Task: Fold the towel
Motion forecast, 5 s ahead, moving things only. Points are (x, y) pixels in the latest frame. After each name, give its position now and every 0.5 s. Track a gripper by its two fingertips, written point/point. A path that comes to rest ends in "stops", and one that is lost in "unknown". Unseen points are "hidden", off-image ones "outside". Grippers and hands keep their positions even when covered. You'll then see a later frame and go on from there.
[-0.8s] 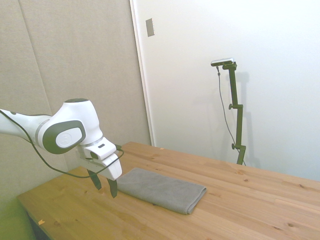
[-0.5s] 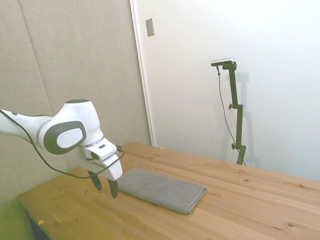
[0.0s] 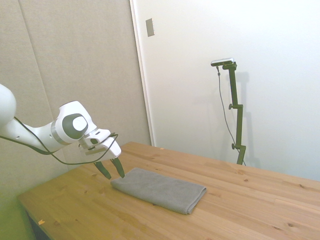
gray towel: (159, 190) (159, 190) (159, 190) (161, 190) (162, 190) (162, 190) (162, 190) (161, 189) (164, 188) (168, 186) (178, 190)
gripper: (123, 175)/(111, 177) (120, 174)/(110, 177) (124, 176)/(115, 179) (136, 179)/(128, 184) (136, 179)/(128, 184) (133, 180)/(126, 183) (130, 183)/(126, 184) (126, 180)/(126, 180) (132, 167)/(132, 167) (150, 160)/(150, 160) (175, 180)/(175, 180)

